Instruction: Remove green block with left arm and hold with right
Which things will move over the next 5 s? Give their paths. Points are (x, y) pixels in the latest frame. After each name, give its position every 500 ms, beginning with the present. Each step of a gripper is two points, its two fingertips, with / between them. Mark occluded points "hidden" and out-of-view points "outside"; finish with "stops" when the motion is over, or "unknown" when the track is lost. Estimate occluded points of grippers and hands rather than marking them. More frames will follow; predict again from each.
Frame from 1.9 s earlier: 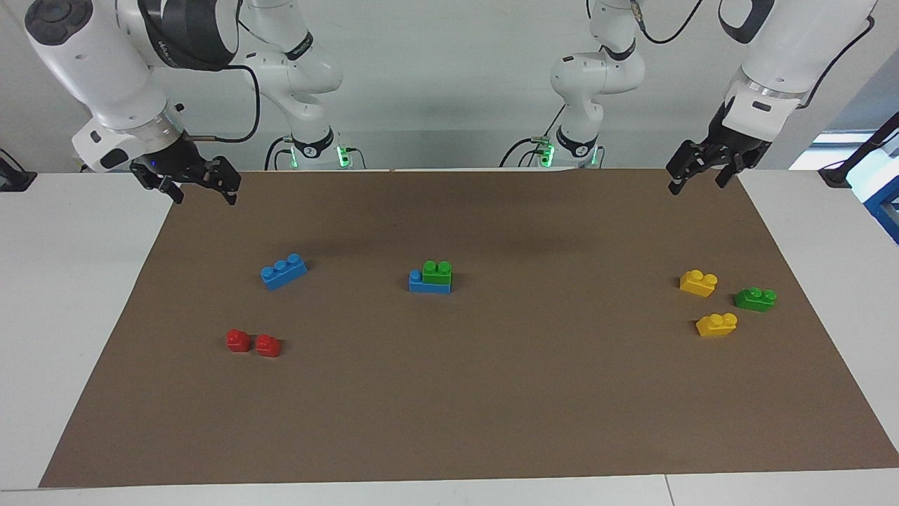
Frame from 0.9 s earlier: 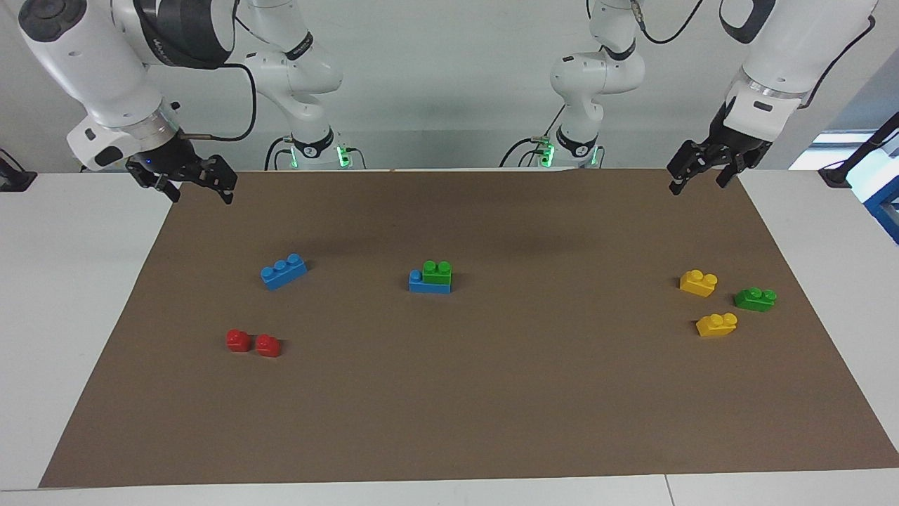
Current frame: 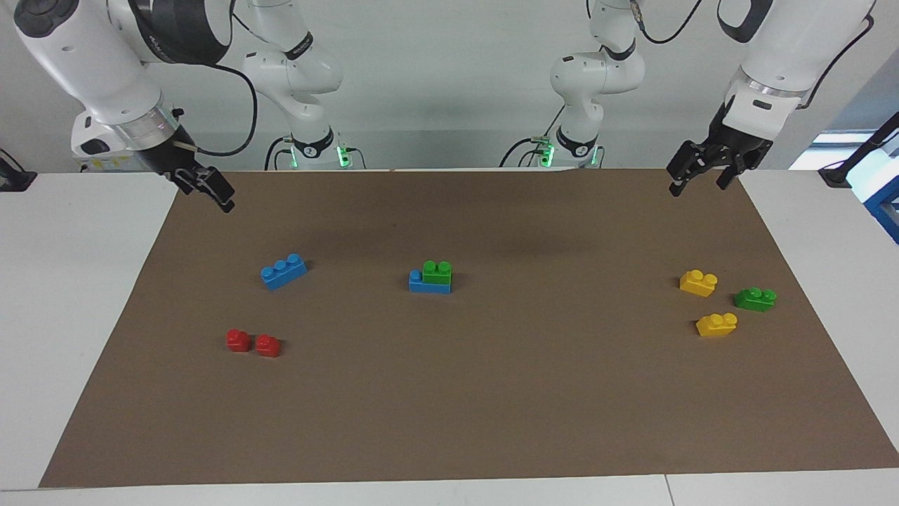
robot's left gripper: (678, 192)/(722, 185) (678, 193)/(722, 186) (682, 193)/(726, 186) (680, 194)/(724, 187) (678, 194)/(721, 187) (676, 195)/(720, 188) (677, 195)/(721, 188) (666, 199)/(703, 185) (605, 202)/(630, 179) (566, 195)/(583, 168) (535, 202)/(539, 173)
robot's right gripper: (191, 192)/(229, 208) (263, 183)/(272, 213) (300, 198)/(298, 231) (327, 206)/(325, 239) (353, 216)/(349, 249) (374, 221)/(372, 254) (382, 238)/(380, 270) (390, 248)/(387, 280) (406, 254)/(404, 284) (413, 262)/(410, 292) (419, 265)/(416, 295)

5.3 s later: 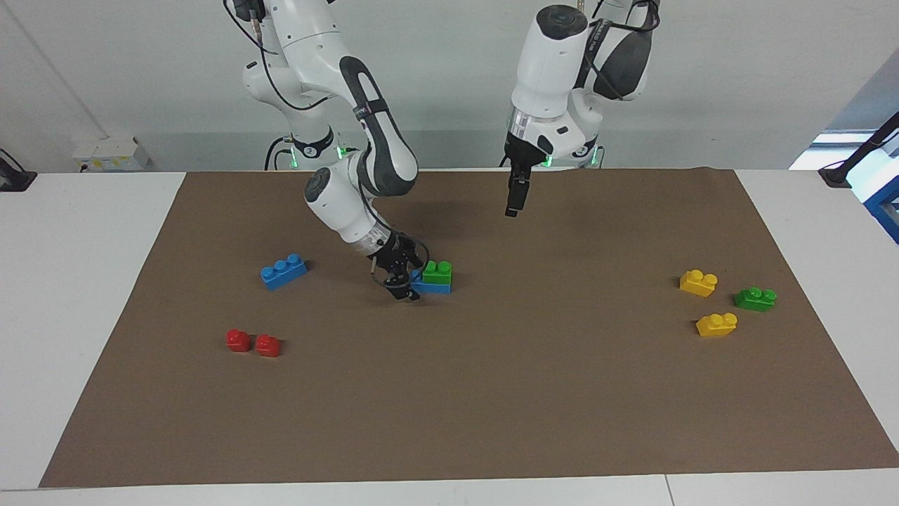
robot's left gripper: (512, 215)/(513, 185) (493, 246)/(489, 213) (488, 268)/(481, 234) (479, 284)/(472, 249) (469, 293)/(460, 259) (448, 288)/(441, 256) (444, 294)/(436, 263) (445, 295)/(438, 267) (440, 289)/(437, 273) (439, 286)/(437, 275) (451, 274)/(448, 263)
robot's right gripper: (421, 268)/(417, 298) (422, 272)/(419, 299) (424, 282)/(423, 293) stops

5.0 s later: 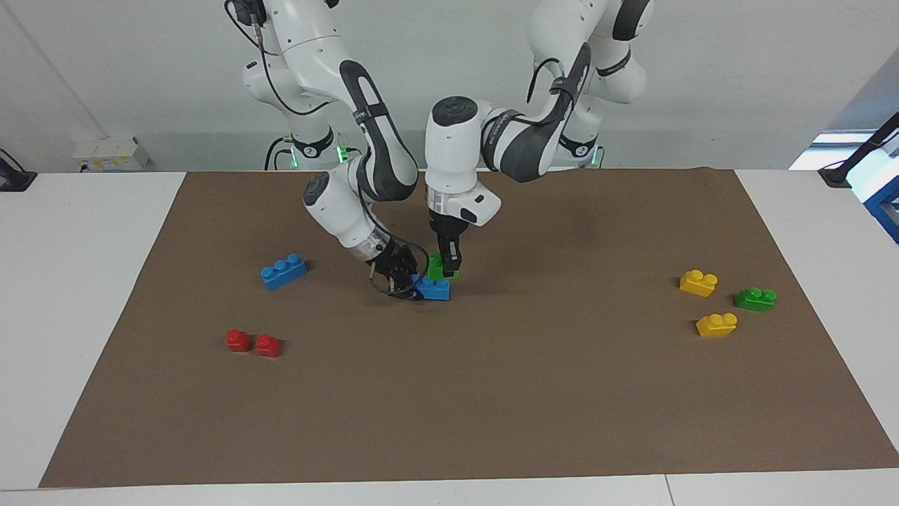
green block: (444, 267) (477, 250) (534, 253) (598, 263) (644, 275) (658, 284) (656, 295) (651, 301) stops
long blue block: (430, 288) (427, 289) (391, 289) (338, 287) (305, 288) (308, 291) stops
robot's left gripper: (449, 276)/(446, 264) (482, 259)/(479, 247) (537, 263)/(537, 250) (604, 275)/(607, 261) (650, 286)/(654, 275) (661, 295)/(665, 285) (658, 308)/(661, 298) (653, 314)/(656, 303) (651, 320)/(658, 296) (673, 311)/(691, 286) (702, 264)/(738, 249)
robot's right gripper: (423, 287)/(421, 298) (421, 288)/(420, 299) (386, 291)/(386, 302) (330, 289)/(331, 300) (298, 289)/(299, 300) (300, 295)/(300, 306) (301, 297)/(301, 308) (299, 289)/(301, 317) (297, 288)/(299, 318) (275, 282)/(281, 312) (236, 270)/(259, 290)

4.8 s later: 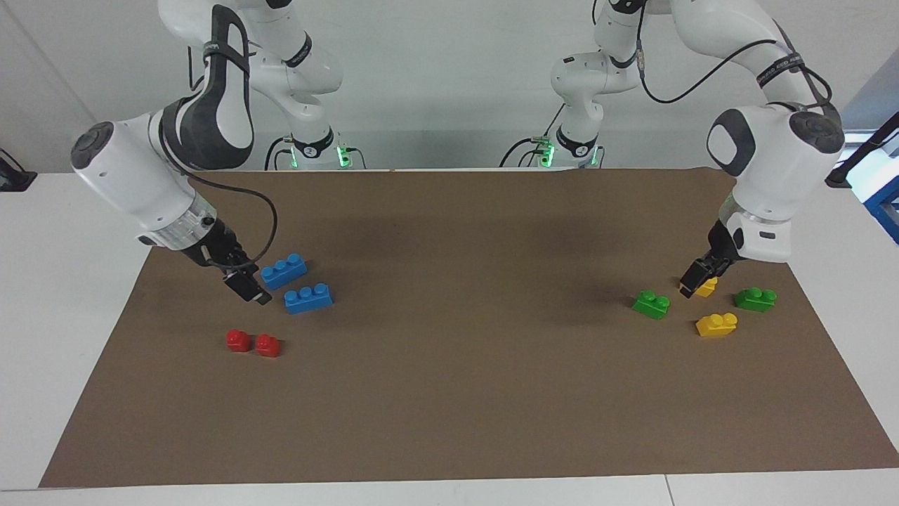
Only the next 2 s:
robot's left gripper: (689, 292)/(718, 273) (705, 213)/(746, 202) (700, 173)/(745, 165) (693, 188)/(737, 180) (687, 185)/(730, 177)
robot's right gripper: (255, 273)/(268, 300) (228, 256)/(263, 269) (235, 249)/(280, 252) (215, 220)/(262, 220) (199, 211)/(249, 211)

